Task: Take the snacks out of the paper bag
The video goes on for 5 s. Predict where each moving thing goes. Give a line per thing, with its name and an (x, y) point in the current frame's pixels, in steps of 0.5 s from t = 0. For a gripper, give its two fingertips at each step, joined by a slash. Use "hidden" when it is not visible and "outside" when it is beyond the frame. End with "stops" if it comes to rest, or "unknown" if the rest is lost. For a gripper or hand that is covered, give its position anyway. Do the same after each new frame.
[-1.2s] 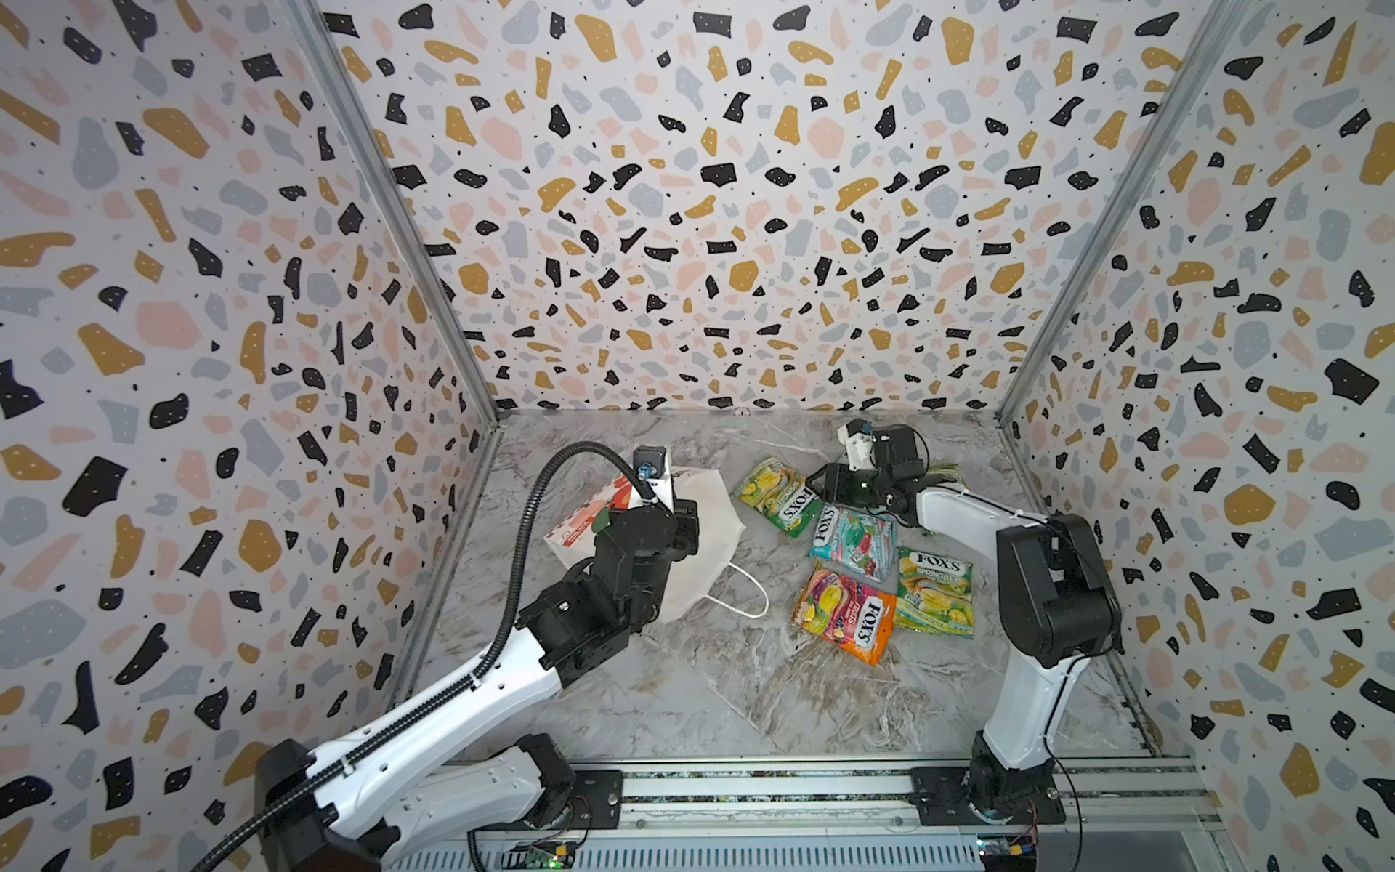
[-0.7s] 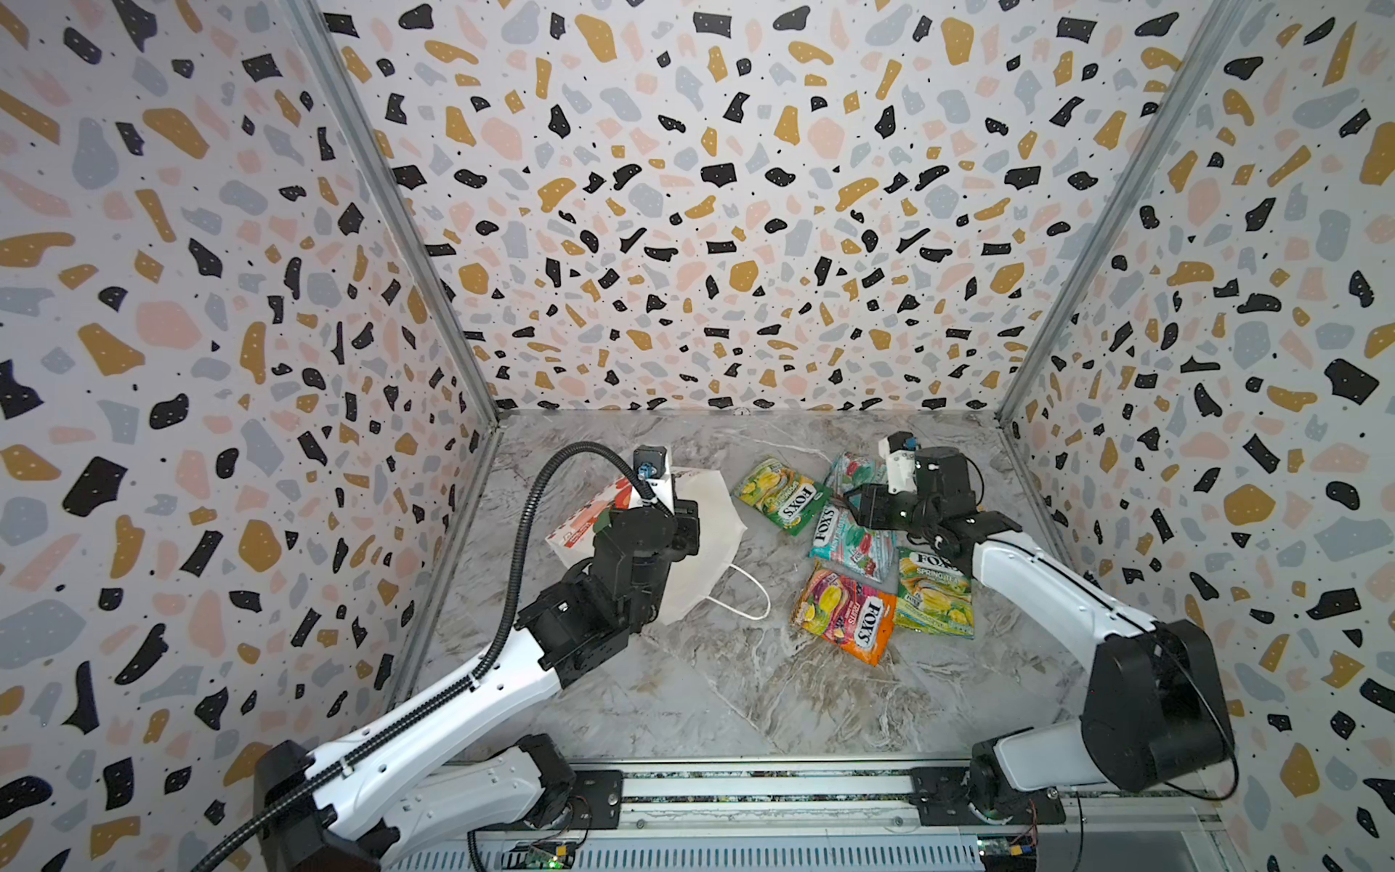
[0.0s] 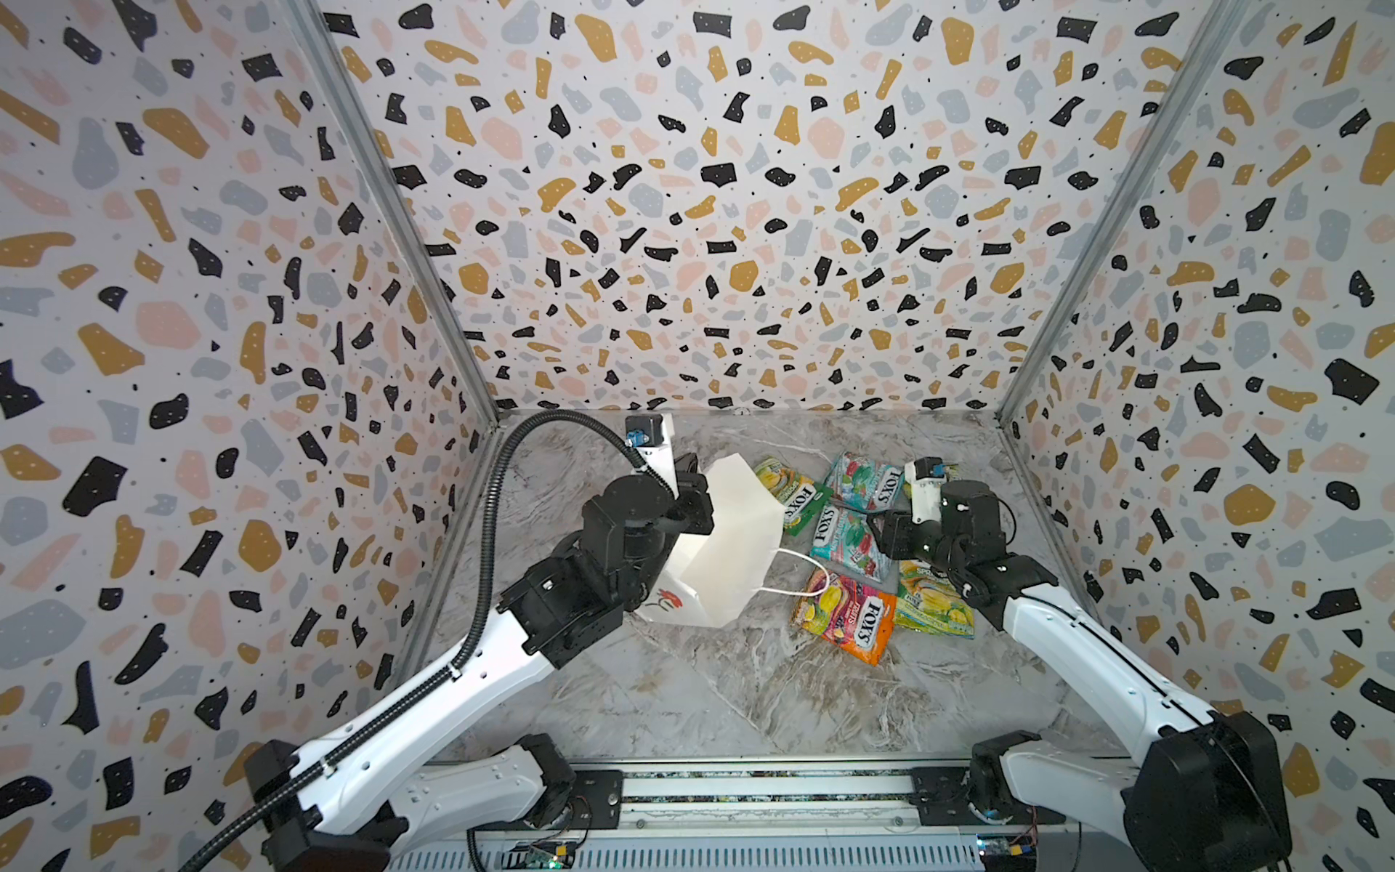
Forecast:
white paper bag with flower print: (700, 545) (727, 552) (761, 567) stops
robot's left gripper: (695, 458)/(697, 458) (717, 463)/(719, 463) (757, 466)/(758, 466) (756, 474)/(757, 474) (708, 480)/(709, 480) (693, 479)/(694, 479) (649, 471)/(712, 471) (548, 455)/(626, 444) (509, 524)/(577, 495) (489, 561)/(546, 527) (498, 555)/(555, 529)
robot's right gripper: (867, 517)/(891, 517) (869, 520)/(893, 520) (874, 519)/(899, 520) (869, 526)/(893, 527) (823, 542)/(842, 539) (798, 546)/(816, 542) (840, 521)/(863, 521) (925, 517)/(956, 523) (970, 527)/(1002, 539) stops

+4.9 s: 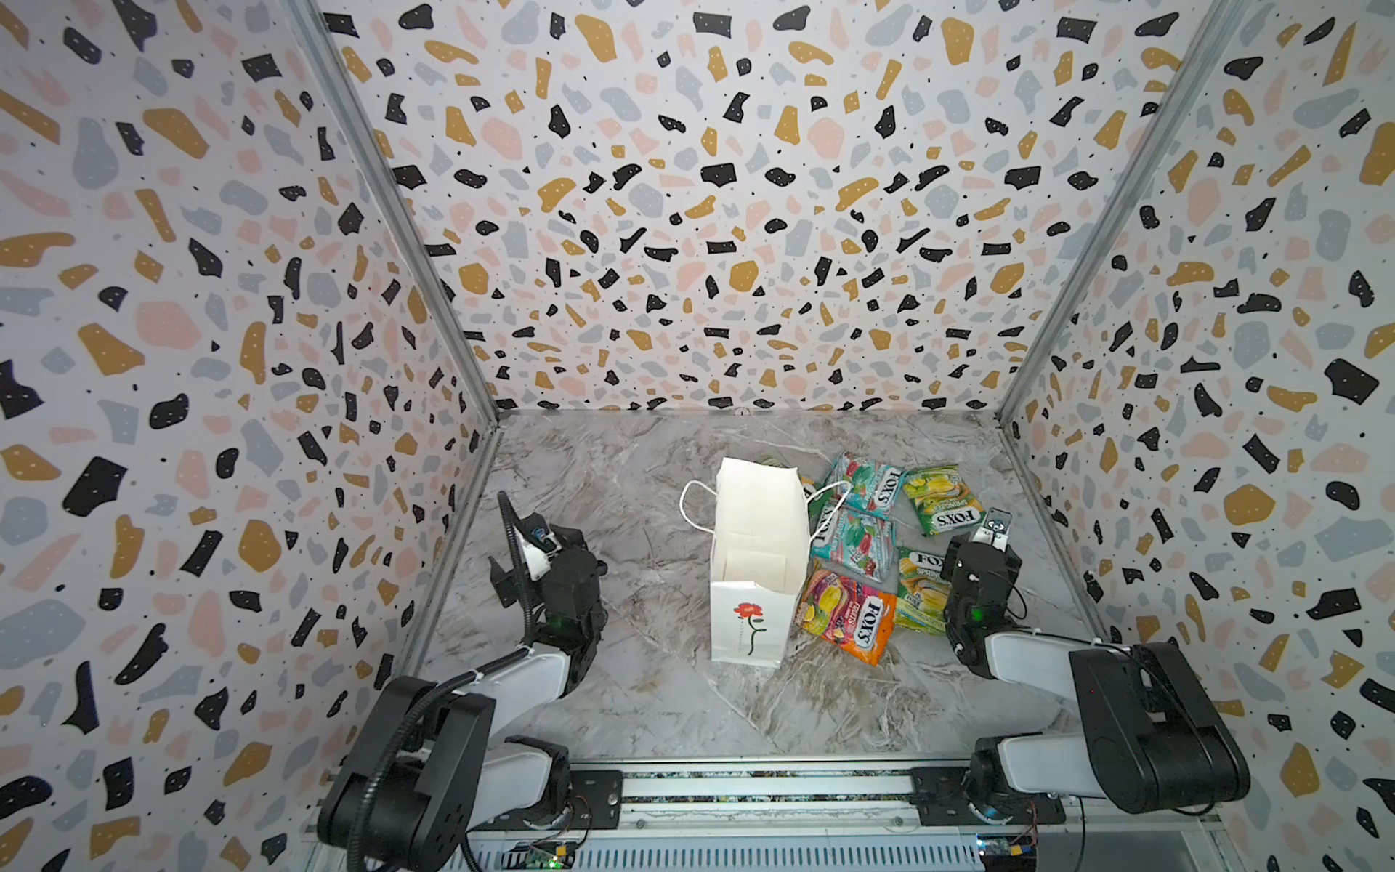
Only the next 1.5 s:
robot's right gripper: (971, 530)/(1006, 543) (960, 530)/(996, 539) (948, 532)/(985, 536) (923, 526)/(978, 531)

